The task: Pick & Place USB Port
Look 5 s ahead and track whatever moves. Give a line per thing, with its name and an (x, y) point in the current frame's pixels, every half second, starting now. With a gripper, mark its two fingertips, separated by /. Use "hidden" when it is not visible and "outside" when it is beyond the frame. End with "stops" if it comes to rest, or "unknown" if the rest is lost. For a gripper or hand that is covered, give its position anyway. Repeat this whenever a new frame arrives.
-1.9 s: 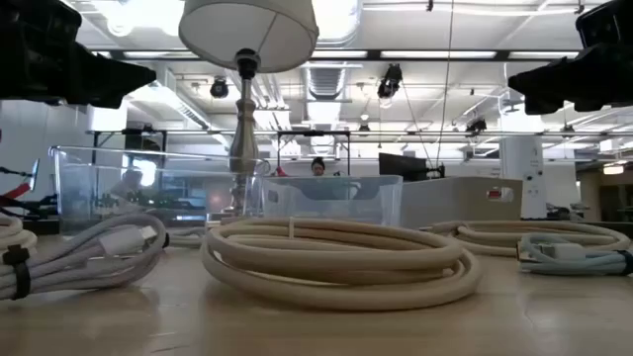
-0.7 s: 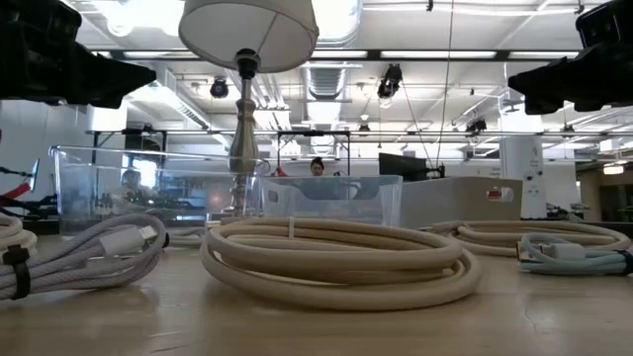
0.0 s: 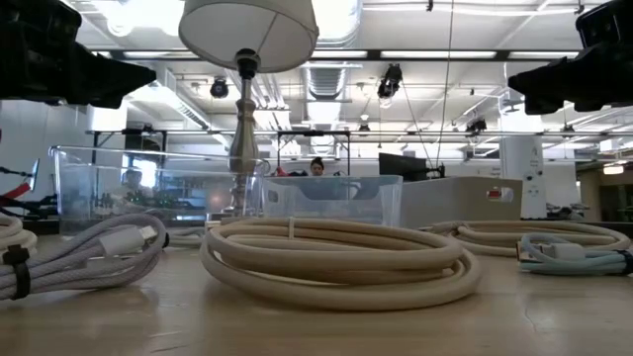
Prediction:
robot's left gripper: (151, 83)/(147, 81) (151, 83)/(146, 81) (151, 83)/(147, 81) (151, 83)/(147, 81) (151, 83)/(147, 81) (152, 84)/(147, 83) (152, 86)/(147, 85) (153, 78)/(148, 74) (159, 47)/(151, 36) (180, 27)/(162, 10) (150, 39)/(117, 11)
robot's right gripper: (515, 82)/(510, 84) (515, 82)/(510, 84) (515, 82)/(510, 84) (515, 82)/(510, 84) (515, 82)/(510, 84) (515, 82)/(510, 84) (517, 26)/(512, 30) (518, 18)/(514, 19) (513, 12)/(511, 14) outside outside

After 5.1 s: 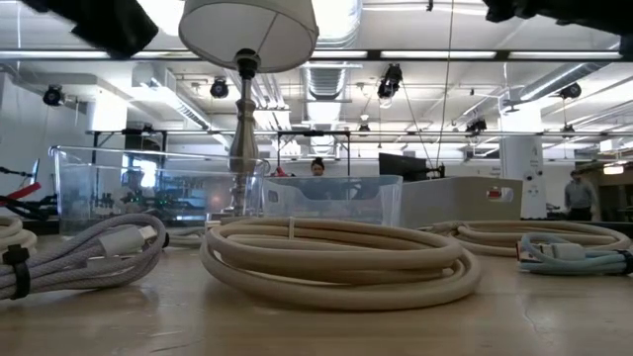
coiled beige cable: (12, 238) (12, 238) (12, 238) (25, 202) (100, 115) (195, 67) (214, 118) (196, 174) (190, 184) (165, 198) (160, 202)
robot's left gripper: (133, 56)/(97, 29) (59, 181)/(8, 179) (35, 243)/outside (52, 213)/(47, 214) (152, 82)/(150, 83) (203, 52)/(204, 53) (192, 97)/(194, 98) (173, 146)/(176, 148) (170, 143)/(179, 151) (197, 118)/(206, 127) (233, 114)/(236, 120)
robot's right gripper: outside outside (357, 5)/(359, 4) (344, 68)/(345, 68) (356, 105)/(356, 105) (362, 111)/(364, 112) (362, 110)/(364, 112) (363, 113)/(366, 115) (368, 122)/(371, 124) (360, 114)/(359, 121) (372, 157)/(365, 168)

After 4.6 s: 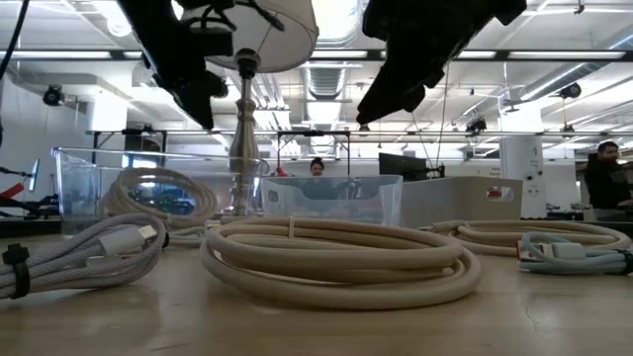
coiled beige cable: (341, 263) (341, 263) (346, 262) (363, 233) (375, 172) (340, 147) (331, 146) (322, 141) (314, 138) (284, 121) (212, 114)
light blue USB cable: (579, 256) (579, 256) (579, 256) (585, 256) (597, 257) stops
robot's left gripper: (201, 114)/(209, 122) (241, 113)/(243, 117) (247, 110)/(247, 115) (247, 113)/(247, 118) (265, 105)/(266, 103) (286, 103)/(289, 86) (285, 115)/(289, 99) (287, 112)/(289, 104) (279, 123)/(281, 119) (256, 85)/(257, 80) (180, 78)/(182, 75)
robot's right gripper: (361, 112)/(359, 121) (364, 182)/(357, 191) (336, 211)/(334, 217) (354, 276)/(349, 274) (333, 164)/(332, 165) (334, 131)/(334, 129) (322, 116)/(323, 114) (315, 109)/(316, 107) (313, 103)/(316, 97) (341, 60)/(343, 56) (348, 72)/(350, 69)

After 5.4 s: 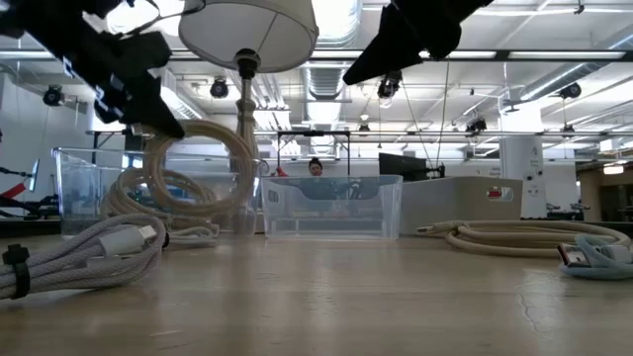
coiled beige cable: (198, 167) (196, 189) (195, 200) (195, 200) (195, 200) (195, 200) (195, 200) (195, 200) (194, 200) (191, 199) (189, 199)
coiled beige cable: (534, 238) (534, 238) (534, 238) (534, 238) (534, 239) (537, 236) (518, 203) (394, 115) (356, 117) (348, 153) (340, 188)
robot's left gripper: (177, 131)/(180, 129) (168, 149)/(174, 148) (194, 93)/(200, 87) (231, 67)/(229, 54) (244, 60)/(241, 52) (245, 59)/(242, 51) (242, 66)/(240, 57) stops
robot's right gripper: (346, 79)/(349, 76) (345, 80)/(348, 76) (346, 82)/(349, 80) (449, 167)/(449, 162) (507, 227)/(510, 220) (536, 251)/(540, 244) (511, 207)/(511, 207) (394, 76)/(395, 76) (380, 112)/(381, 112) (358, 153)/(358, 153) (342, 161)/(343, 159)

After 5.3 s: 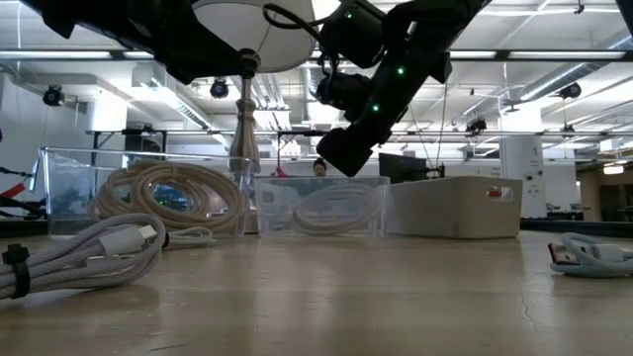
coiled beige cable: hidden hidden hidden hidden hidden hidden hidden hidden (442, 84) (339, 105) (338, 135)
light blue USB cable: (593, 257) (593, 257) (593, 257) (593, 257) (593, 257) (595, 258) (607, 258) (616, 255) (603, 250) stops
robot's left gripper: (241, 69)/(239, 58) (241, 70)/(239, 59) (242, 67)/(240, 58) (247, 54)/(244, 46) (247, 53)/(245, 44) (247, 54)/(245, 44) (247, 54)/(245, 44) (247, 54)/(245, 44) (246, 55)/(245, 43) stops
robot's right gripper: (341, 163)/(346, 157) (342, 115)/(349, 108) (505, 116)/(503, 121) outside outside outside outside outside (435, 77)/(435, 77) (374, 99)/(374, 99) (378, 136)/(378, 136)

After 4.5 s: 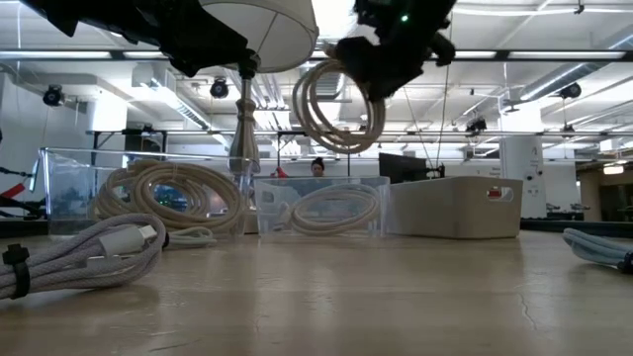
coiled beige cable: (339, 105) (338, 135) (337, 165) (332, 180) (326, 192) (321, 201) stops
robot's left gripper: (246, 55)/(245, 44) (245, 59)/(244, 47) (244, 61)/(244, 48) (244, 61)/(244, 49) (244, 62)/(244, 49) (244, 62)/(244, 49) (244, 62)/(244, 49) (243, 65)/(242, 52) (243, 65)/(243, 52) (250, 42)/(249, 29) (252, 31)/(251, 19)
robot's right gripper: (374, 99)/(374, 99) (378, 136)/(378, 136) (374, 164)/(375, 164) (366, 162)/(372, 161) (360, 157)/(370, 155) (345, 166)/(354, 167) (343, 165)/(351, 164) (365, 130)/(370, 133) (452, 155)/(460, 163) (578, 211)/(600, 217) (611, 261)/outside

